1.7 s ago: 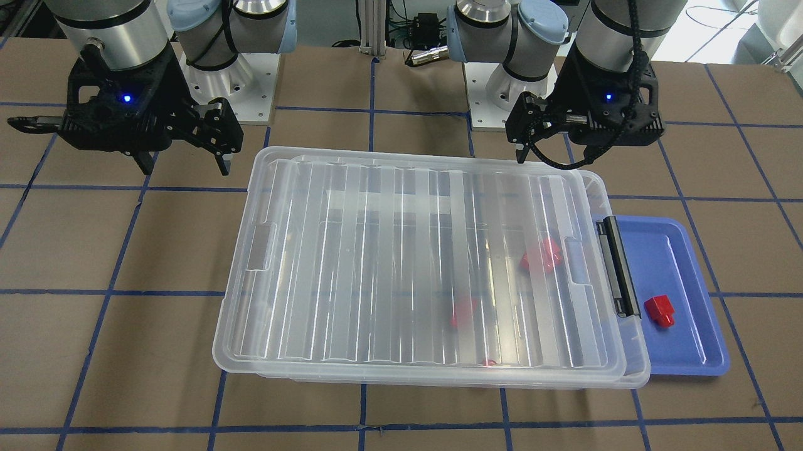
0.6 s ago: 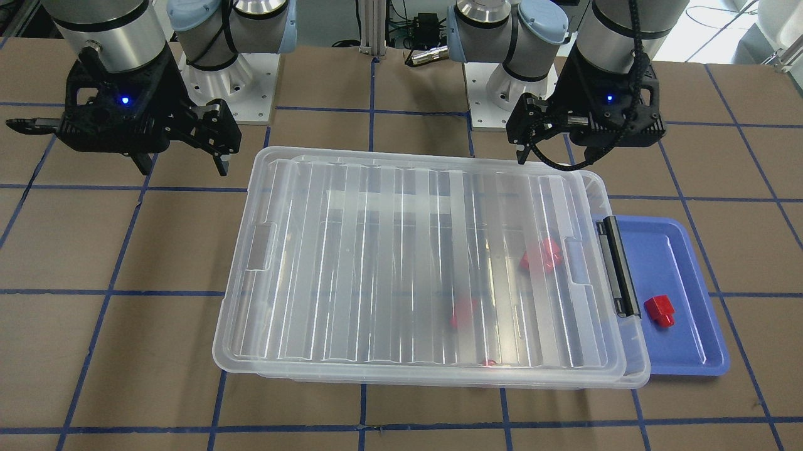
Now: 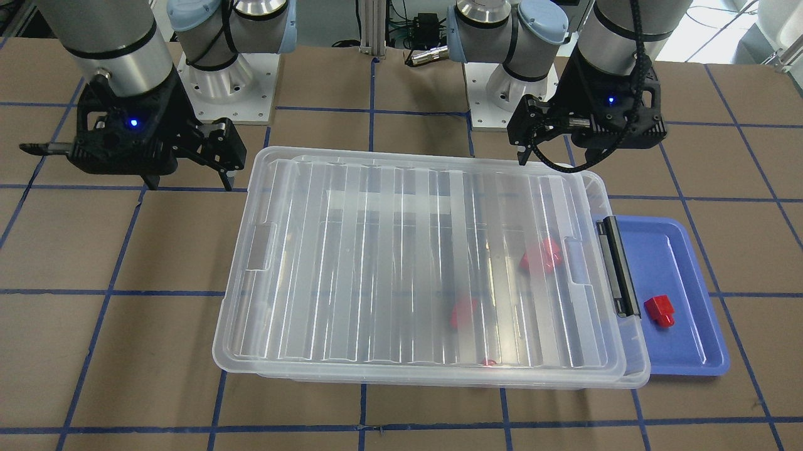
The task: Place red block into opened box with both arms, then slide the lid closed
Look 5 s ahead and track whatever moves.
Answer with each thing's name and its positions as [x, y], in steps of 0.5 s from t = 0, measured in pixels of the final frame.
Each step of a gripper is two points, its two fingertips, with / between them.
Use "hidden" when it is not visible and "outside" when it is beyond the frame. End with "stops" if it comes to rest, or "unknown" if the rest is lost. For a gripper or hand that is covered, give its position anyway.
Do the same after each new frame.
clear plastic lid: [420, 262] [417, 262] [414, 262] [386, 261] [333, 260] [302, 259] [288, 259] [275, 258] stops
red block: [660, 311] [660, 311] [660, 311] [660, 311] [660, 311] [660, 311] [660, 311] [660, 311] [667, 312] [674, 312] [681, 313]
robot's left gripper: [584, 162]/[523, 161] [584, 161]/[523, 161] [584, 161]/[522, 160] [588, 159]/[526, 159] [613, 172]/[552, 172] [682, 206]/[628, 203] [693, 246]/[648, 243] [689, 276]/[650, 278] [679, 296]/[645, 303] [661, 308]/[642, 313] [682, 307]/[667, 310]
robot's right gripper: [230, 187]/[163, 187] [252, 243]/[195, 244] [245, 253]/[188, 254] [206, 255]/[146, 255] [161, 260]/[97, 260] [110, 259]/[43, 261] [98, 256]/[30, 258] [125, 231]/[52, 235] [207, 182]/[138, 178] [232, 170]/[166, 164] [237, 167]/[171, 163]

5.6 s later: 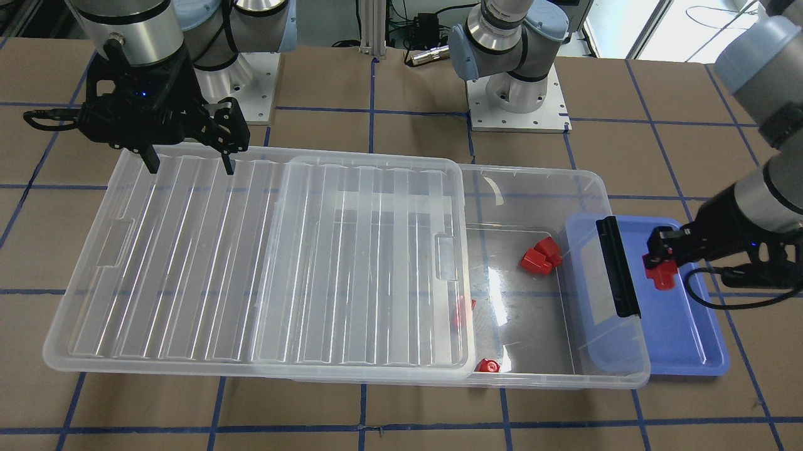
clear plastic lid: [275, 258] [275, 258] [275, 258] [275, 258] [275, 258] [275, 258] [275, 258] [275, 258] [275, 258] [309, 259] [359, 261]
red block: [661, 272] [566, 265] [537, 282] [526, 293] stops
robot's left gripper: [666, 266]/[648, 266] [571, 253]/[551, 251] [538, 283]/[520, 281] [534, 284]/[518, 283] [552, 294]/[521, 293] [564, 270]/[511, 266] [574, 186]/[512, 179] [587, 150]/[522, 142] [588, 172]/[523, 165] [584, 175]/[521, 168] [587, 179]/[524, 173]
robot's right gripper: [231, 170]/[162, 169] [227, 179]/[157, 178] [228, 179]/[158, 178] [224, 177]/[154, 176] [178, 176]/[105, 174] [50, 184]/outside outside [37, 207]/outside [79, 221]/[25, 218] [120, 229]/[67, 226] [170, 234]/[118, 230]

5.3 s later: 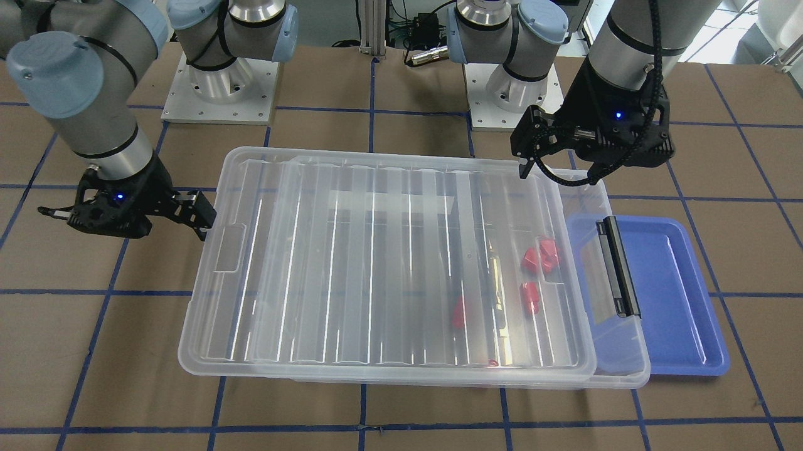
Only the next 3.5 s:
clear plastic lid: [388, 262] [408, 263] [422, 264] stops
robot's left gripper: [586, 181]/[524, 175] [586, 181]/[524, 176] [589, 180]/[526, 175] [603, 179]/[539, 177] [596, 180]/[535, 182] [588, 182]/[527, 183] stops
robot's right gripper: [207, 236]/[155, 231] [236, 238]/[183, 233] [221, 200]/[159, 195] [226, 173]/[159, 170] stops

